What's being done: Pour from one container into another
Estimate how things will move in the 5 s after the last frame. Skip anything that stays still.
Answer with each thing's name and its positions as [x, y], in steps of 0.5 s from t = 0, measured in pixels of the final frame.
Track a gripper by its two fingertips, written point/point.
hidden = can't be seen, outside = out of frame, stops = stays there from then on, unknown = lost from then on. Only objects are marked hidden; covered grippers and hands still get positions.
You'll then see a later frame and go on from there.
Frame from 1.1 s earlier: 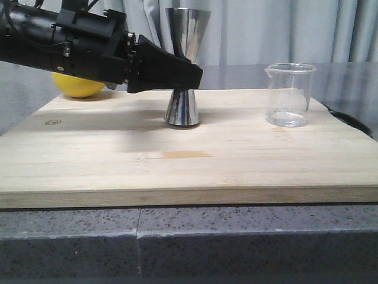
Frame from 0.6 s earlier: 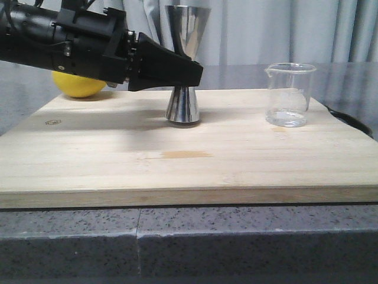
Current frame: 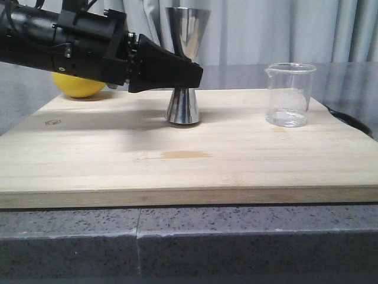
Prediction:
robot's left gripper: [206, 78]/[207, 79] [206, 79]/[207, 81] [206, 83]/[207, 85] [206, 85]/[207, 87] [203, 87]/[207, 92] [150, 93]/[148, 97] outside outside stops

